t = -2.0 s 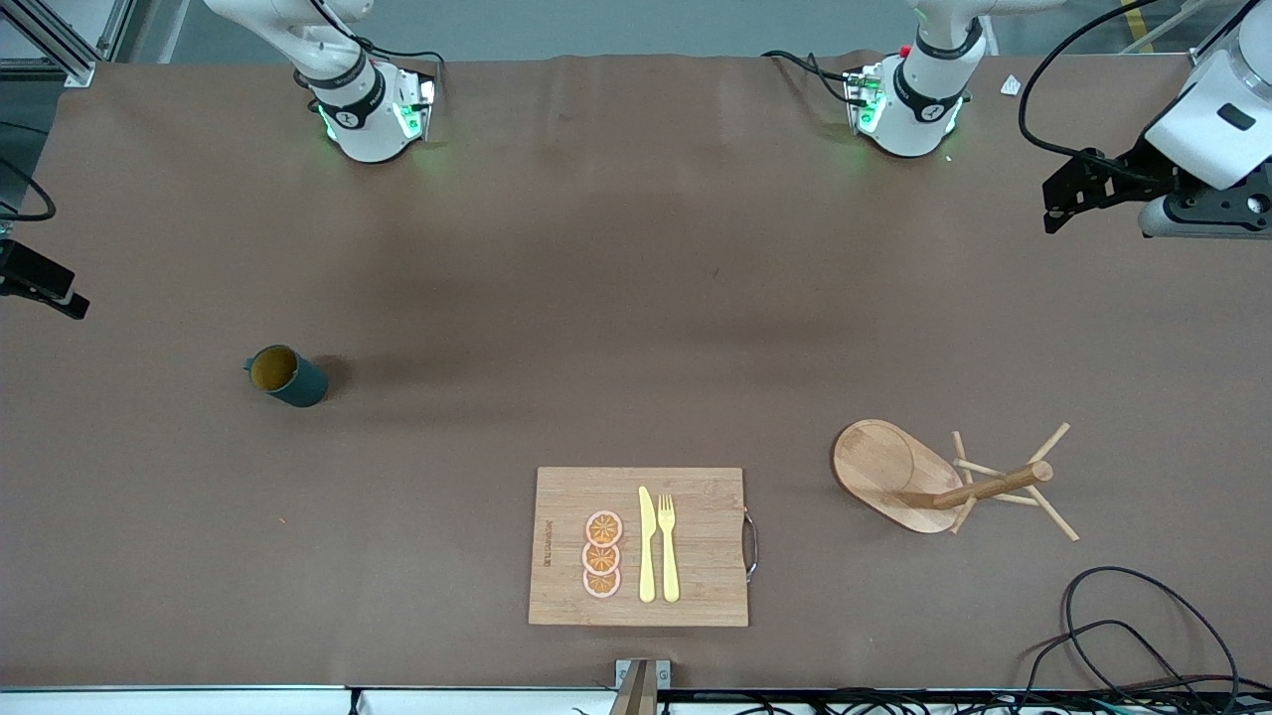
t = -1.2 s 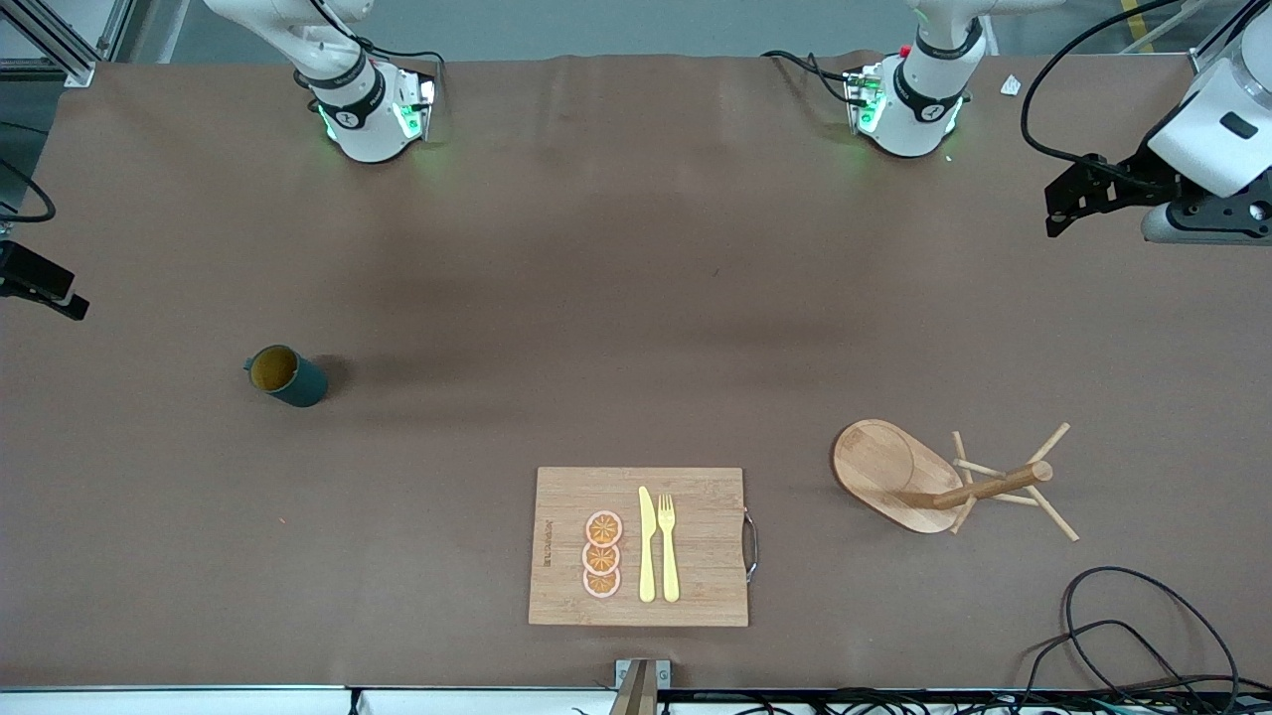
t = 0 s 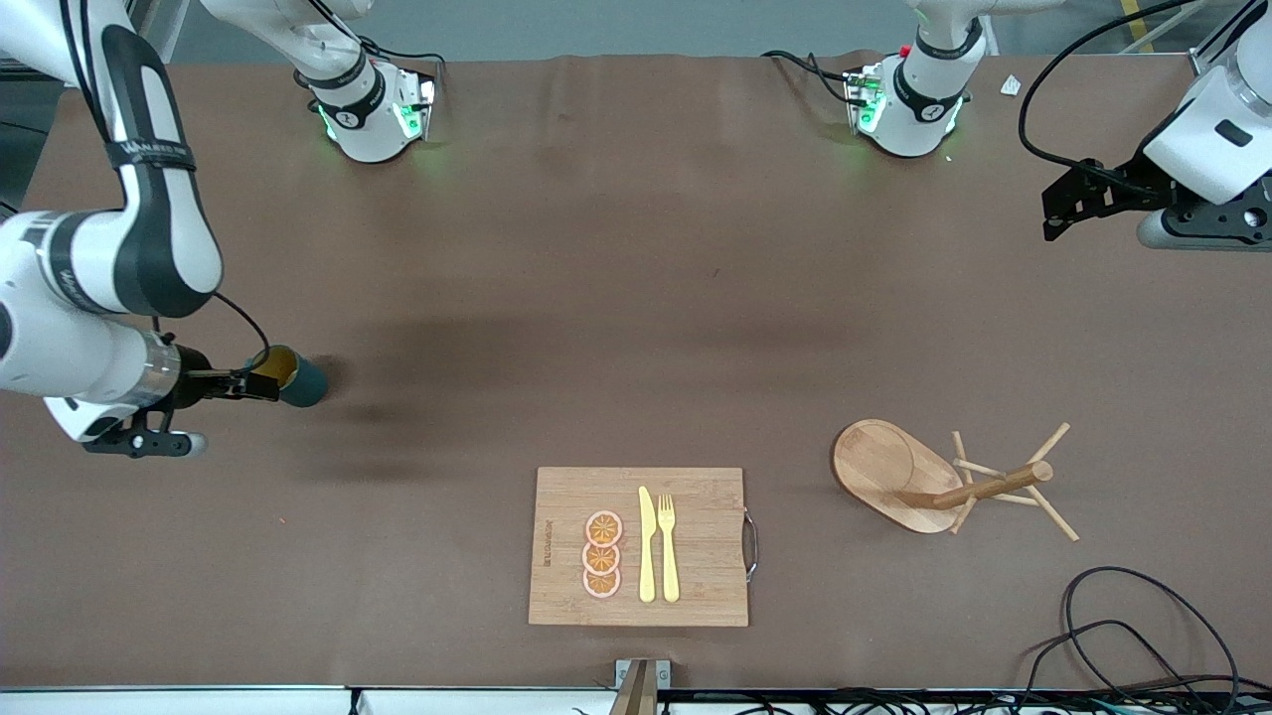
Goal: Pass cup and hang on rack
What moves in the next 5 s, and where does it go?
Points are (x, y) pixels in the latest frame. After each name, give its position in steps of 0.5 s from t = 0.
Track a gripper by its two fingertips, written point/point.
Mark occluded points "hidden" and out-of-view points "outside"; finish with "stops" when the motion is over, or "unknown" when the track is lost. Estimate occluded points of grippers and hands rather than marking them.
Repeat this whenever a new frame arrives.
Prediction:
dark teal mug: (286, 375) (286, 375) (286, 375) (286, 376) (286, 403) (391, 432) (582, 410) (641, 390) (685, 371) (699, 365) (700, 365)
robot's left gripper: (1049, 234)/(1138, 238) (1045, 235)/(1132, 238) (1041, 235)/(1128, 238) (1046, 231)/(1134, 234) (1051, 230)/(1138, 232) (1049, 232)/(1136, 234) (1048, 238)/(1134, 240) (1050, 247)/(1135, 249) (1043, 271)/(1126, 274) (1039, 279)/(1122, 282) (1006, 281)/(1089, 283)
robot's right gripper: (211, 390)/(271, 392) (249, 392)/(304, 396) (268, 377)/(318, 381) (291, 377)/(307, 378) (288, 397)/(291, 397) (415, 428)/(418, 429) (607, 405)/(609, 405) (700, 363)/(702, 363) (708, 358)/(710, 359) (689, 359)/(711, 367) (570, 392)/(627, 414)

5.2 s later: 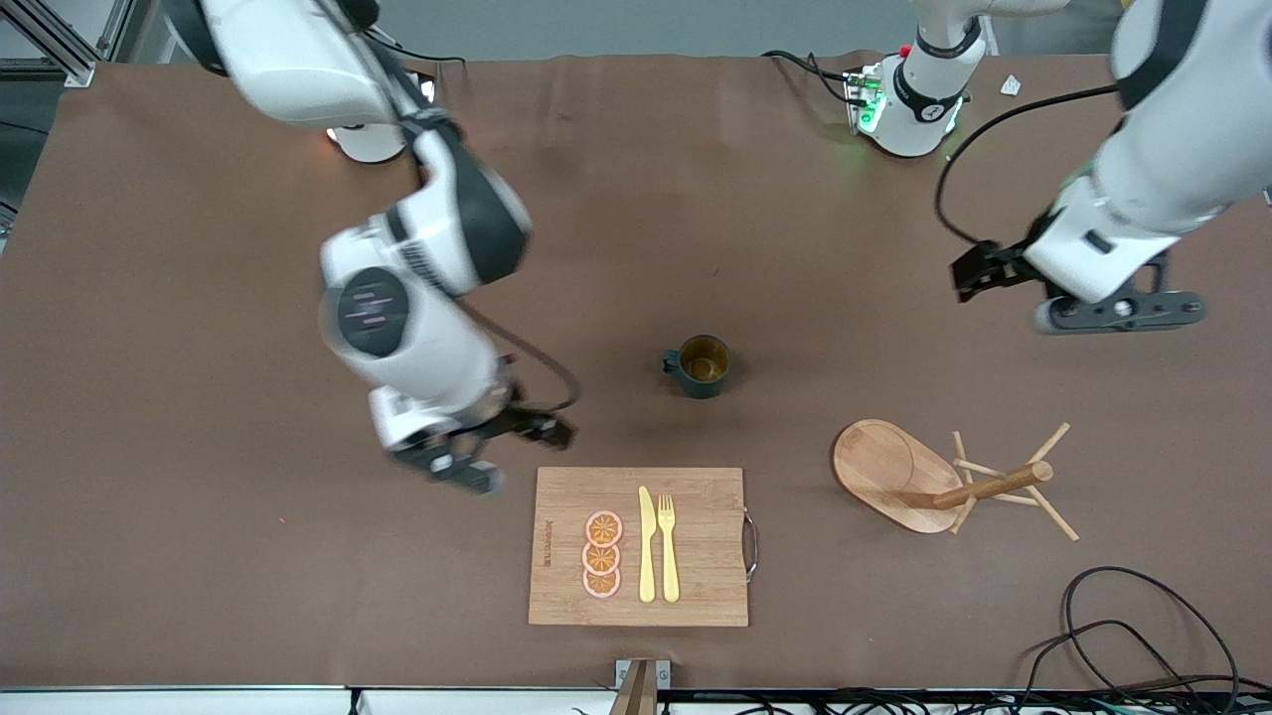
dark teal mug: (700, 365) (700, 365) (700, 365) (700, 365) (700, 365) (700, 365) (700, 368) (702, 371) (706, 378) (708, 360) (756, 371)
robot's left gripper: (967, 294)/(1047, 291) (813, 333)/(882, 315) (699, 372)/(756, 340) (652, 364)/(696, 324) (648, 368)/(676, 326) (653, 372)/(675, 332) (662, 371)/(676, 344) (671, 368)/(676, 359) (674, 379)/(680, 368) (659, 347)/(665, 335) (723, 354)/(728, 340)
robot's right gripper: (498, 422)/(558, 442) (240, 483)/(306, 496) (113, 472)/(192, 478) (8, 369)/(100, 372) (21, 288)/(109, 292) (24, 268)/(108, 273) (25, 270)/(112, 273) stops

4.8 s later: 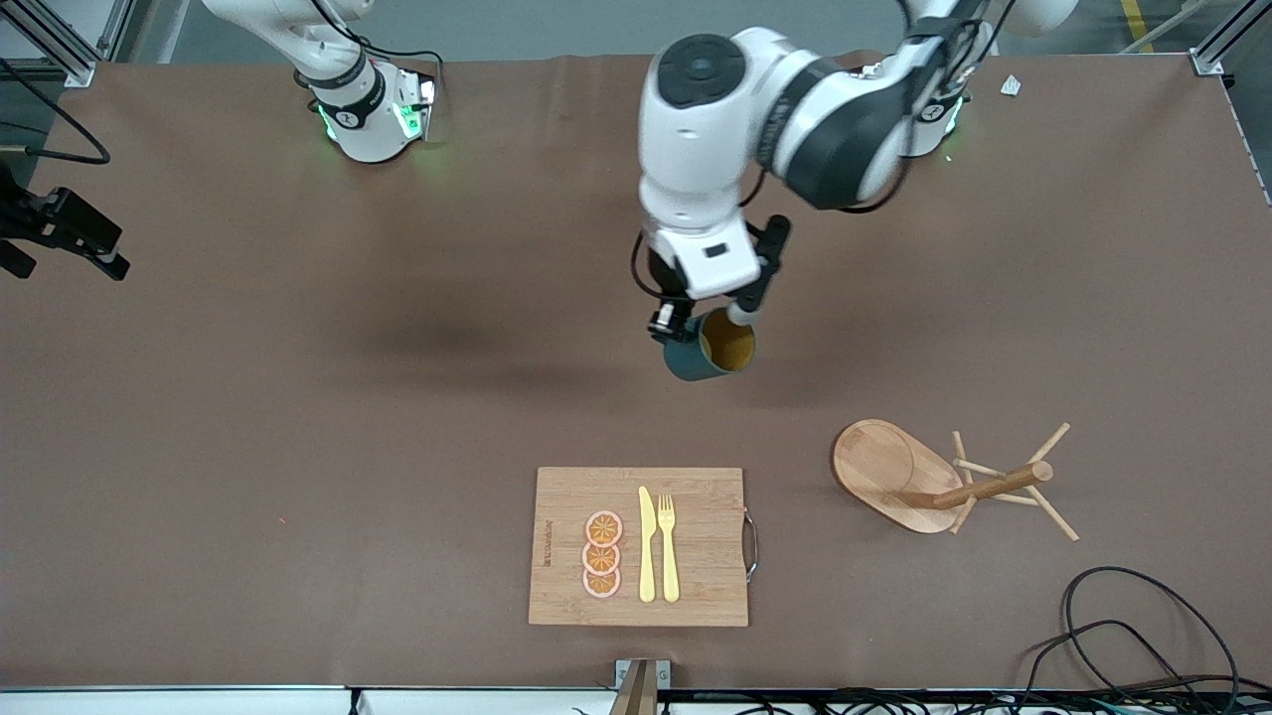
dark teal mug: (708, 346) (803, 395) (873, 430) (894, 440) (918, 440) (928, 452) (944, 458) (958, 463) stops
robot's left gripper: (673, 337)/(679, 324) (789, 387)/(793, 372) (881, 424)/(883, 408) (911, 429)/(913, 417) (944, 433)/(945, 421) (953, 446)/(952, 434) (989, 456)/(986, 442) (988, 459)/(986, 445) (998, 461)/(994, 446) (1009, 479)/(997, 431) (1044, 474)/(1024, 410)

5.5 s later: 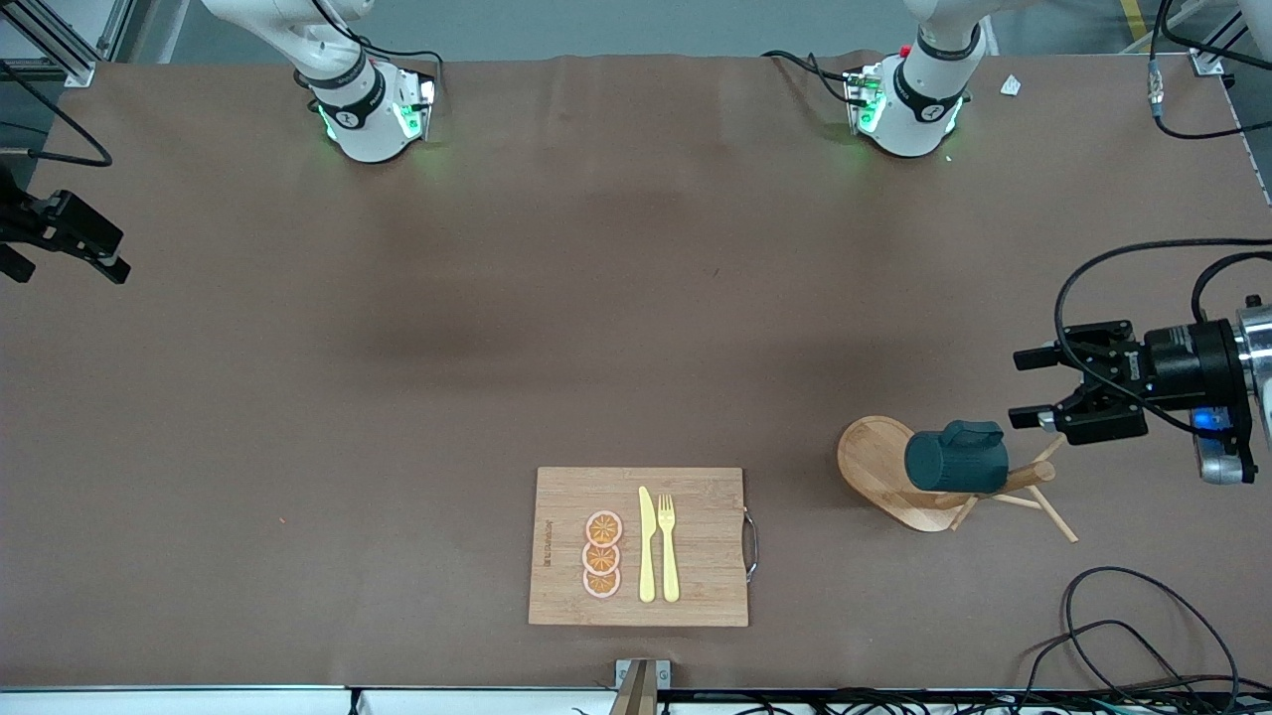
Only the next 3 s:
robot's left gripper: (1010, 417)/(1014, 364) (1001, 368)/(1052, 341) (1061, 328)/(1144, 324) (1091, 261)/(1182, 259) (1065, 205)/(1150, 203) (1065, 197)/(1152, 195) (1066, 195)/(1152, 193)
robot's right gripper: (32, 275)/(121, 277) (25, 280)/(120, 282) (59, 278)/(144, 281) (41, 296)/(128, 300) (42, 292)/(129, 296) (24, 289)/(114, 293) (25, 288)/(115, 292)

